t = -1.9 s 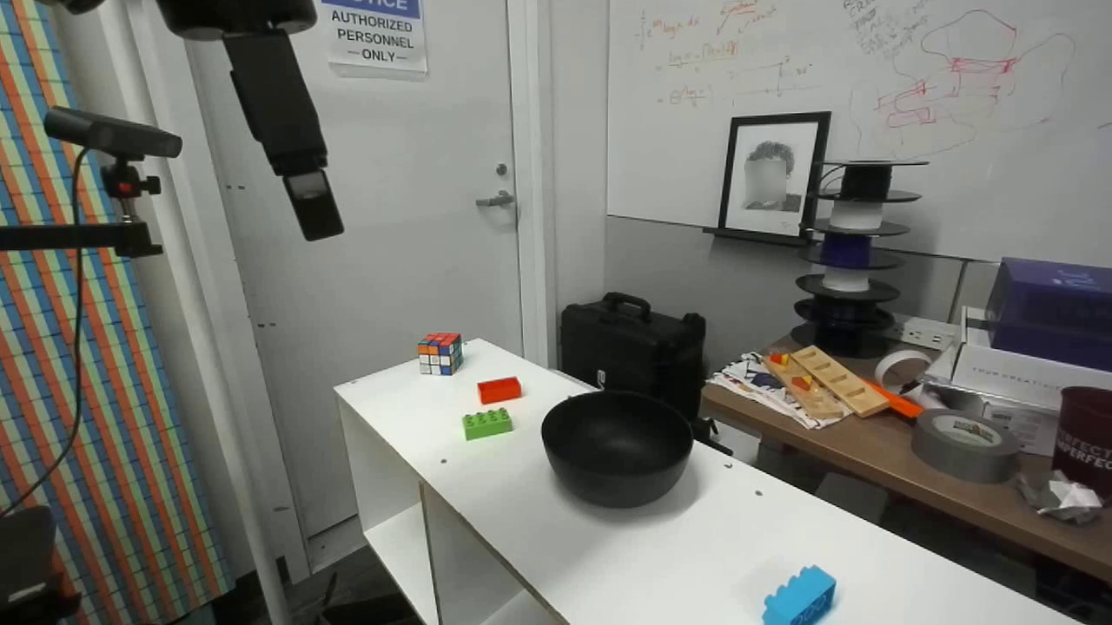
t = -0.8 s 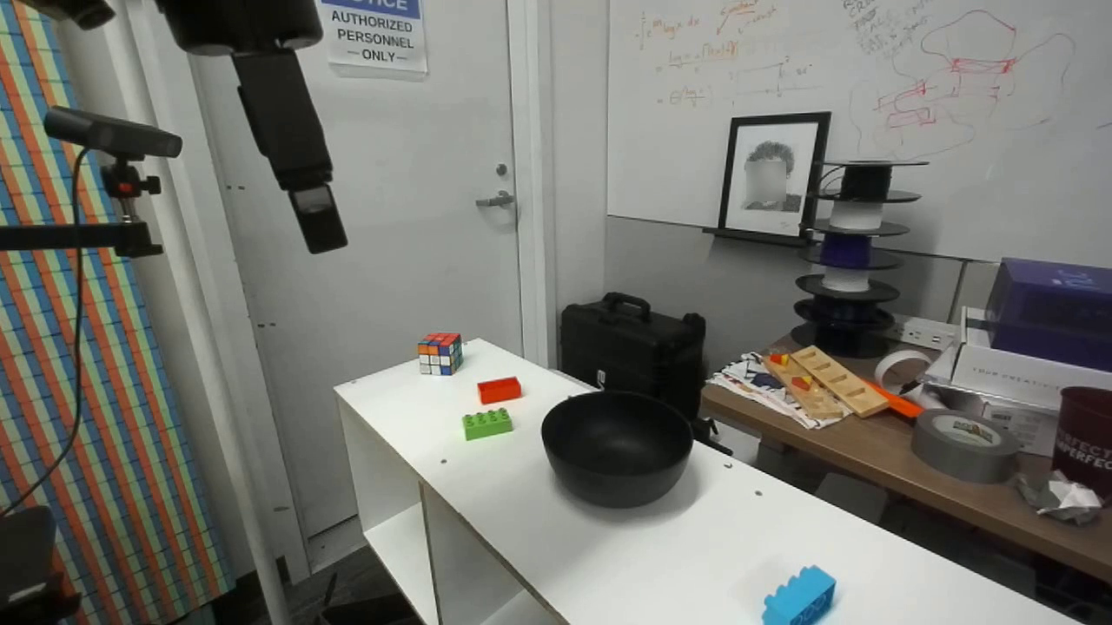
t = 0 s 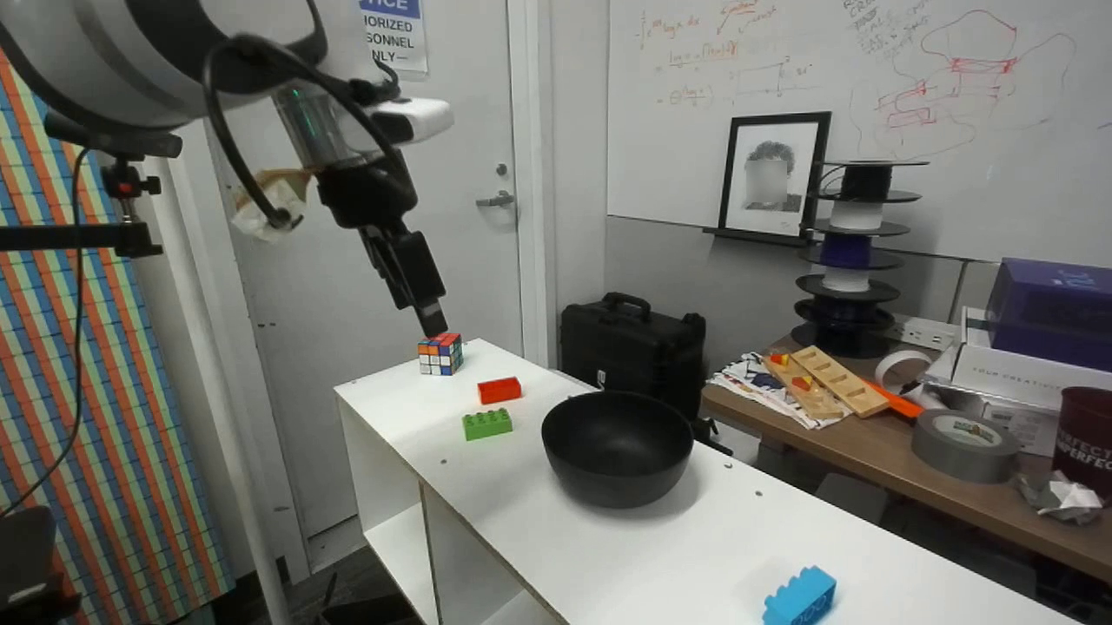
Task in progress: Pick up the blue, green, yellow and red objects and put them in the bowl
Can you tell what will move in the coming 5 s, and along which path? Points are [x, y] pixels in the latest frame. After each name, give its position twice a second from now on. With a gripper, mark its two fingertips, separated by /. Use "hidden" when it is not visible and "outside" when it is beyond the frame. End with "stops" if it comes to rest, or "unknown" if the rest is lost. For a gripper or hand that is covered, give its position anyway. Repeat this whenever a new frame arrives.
green toy brick: [486, 424] [486, 424] [486, 424] [486, 424] [486, 422] [497, 404] [535, 358] [610, 387] [614, 427] [613, 455] [613, 455]
gripper: [436, 330]/[407, 305] [485, 385]/[462, 351] [498, 417]/[481, 379] [494, 433]/[479, 396] [489, 441]/[479, 417] [492, 427]/[487, 414] [536, 370]/[531, 357] [613, 402]/[606, 385] [601, 392]/[586, 362] [562, 341]/[545, 306] [505, 364]/[510, 327]

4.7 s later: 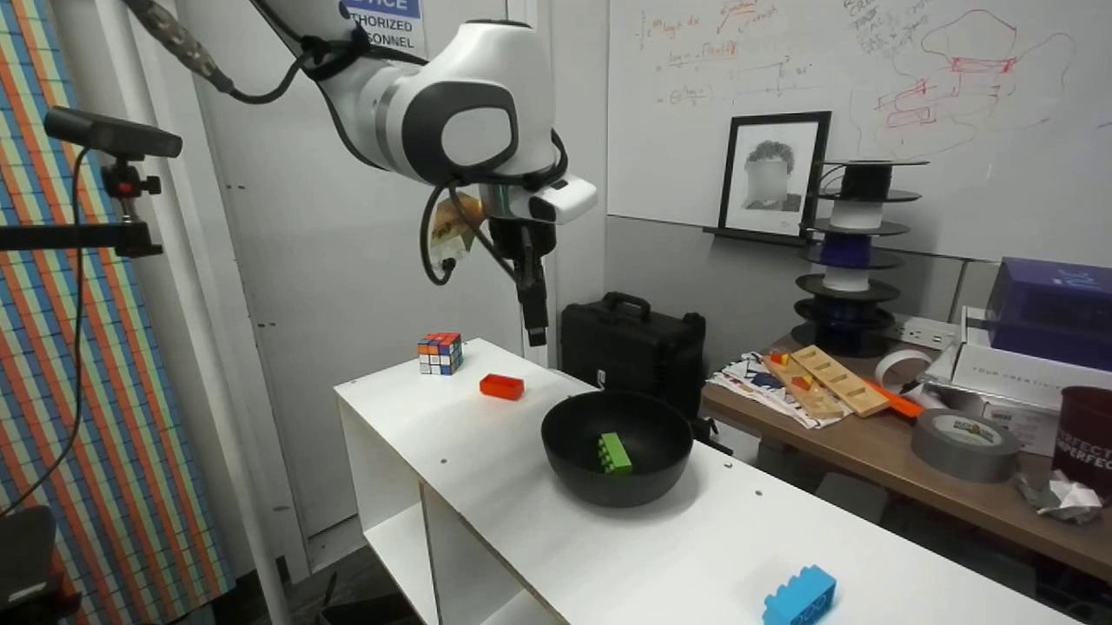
red toy brick: [502, 387] [502, 387] [502, 387] [502, 387] [502, 387] [501, 389] [490, 368] [484, 307] [569, 302] [610, 359] [613, 452]
gripper: [539, 344]/[531, 307] [498, 375]/[506, 338] [499, 380]/[508, 346] [480, 380]/[488, 349] [497, 407]/[500, 377] [501, 406]/[501, 389] [493, 385]/[491, 375] [482, 317]/[479, 308] [566, 308]/[563, 298] [616, 377]/[613, 362] [623, 404]/[614, 373]

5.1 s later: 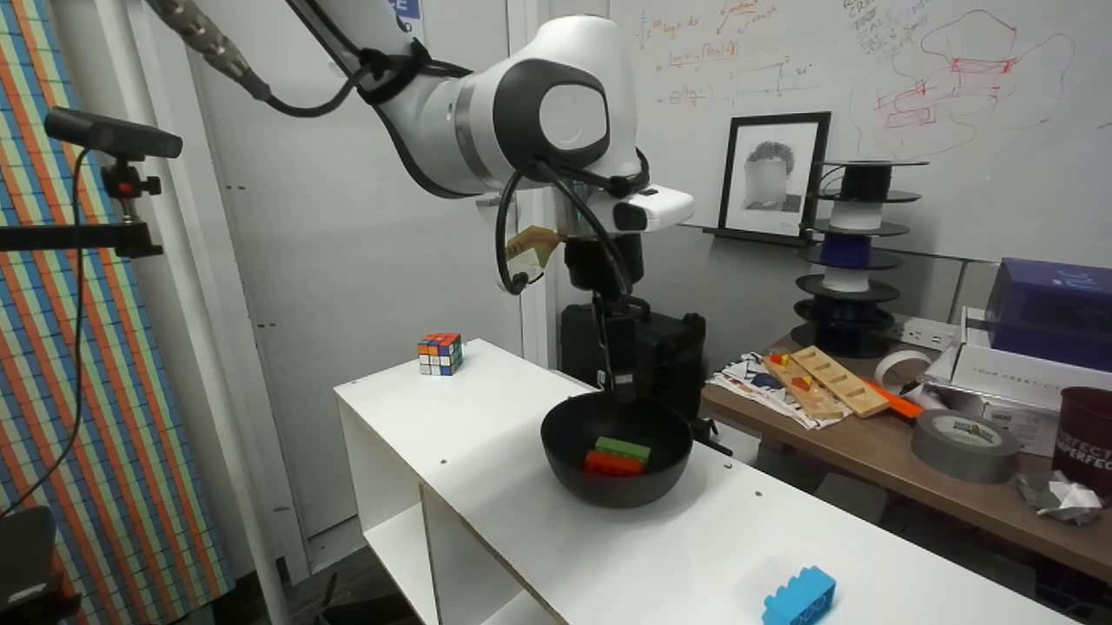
gripper: [626, 400]/[614, 367] [621, 320]/[595, 291] [579, 259]/[546, 234] [570, 258]/[537, 231] [569, 259]/[537, 232] [540, 276]/[508, 240] [734, 336]/[658, 275] [885, 479]/[772, 399] [848, 574]/[748, 500] [858, 585]/[752, 519] outside/[734, 559]

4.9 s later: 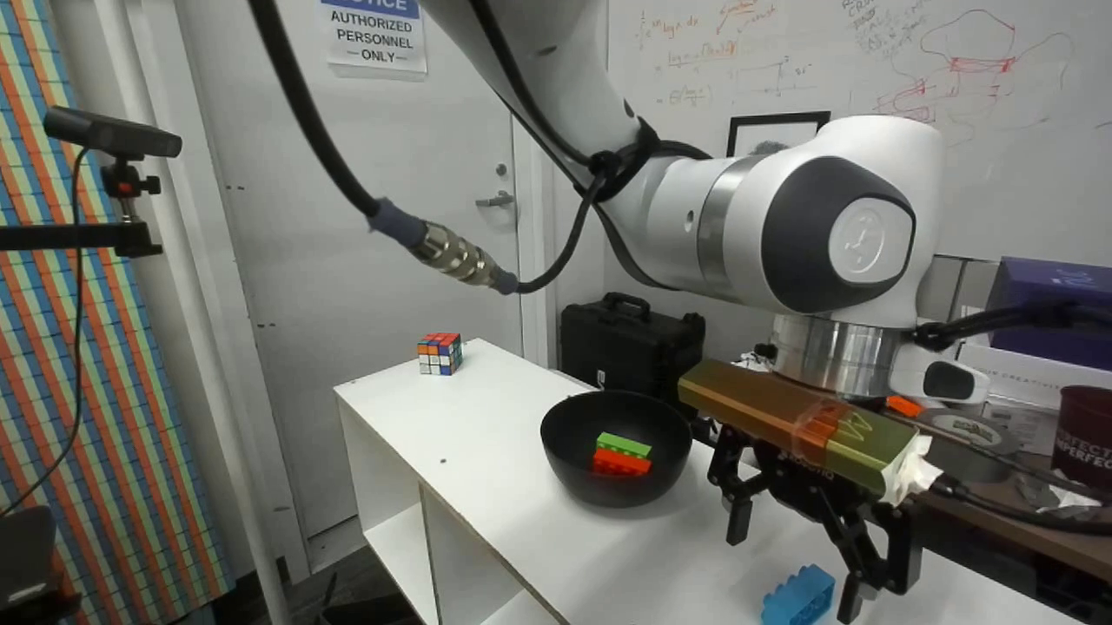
blue toy brick: [799, 599] [798, 599] [804, 595] [806, 582] [726, 439] [663, 371] [632, 389] [594, 469] stops
gripper: [846, 619]/[740, 548] outside/[738, 598] outside outside [736, 472]/[710, 457] [635, 389]/[617, 376] [609, 417]/[593, 404] [628, 406]/[594, 380] [734, 406]/[667, 360] [961, 620]/[831, 486] outside/[874, 501]

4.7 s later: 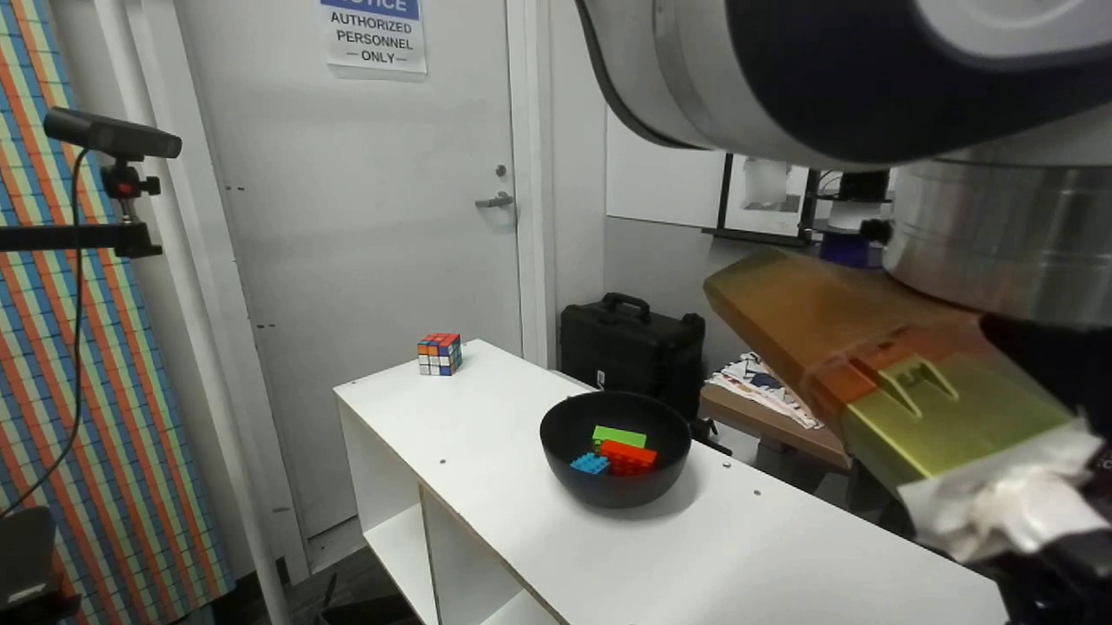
yellow toy brick: hidden hidden hidden hidden hidden hidden hidden hidden [931, 589] [831, 545] [716, 494]
gripper: outside/[867, 519] [958, 606]/[858, 489] [921, 616]/[836, 511] outside/[865, 565] outside/[831, 582] outside/[844, 602] outside outside outside [752, 393]/[732, 378] [626, 361]/[610, 351]

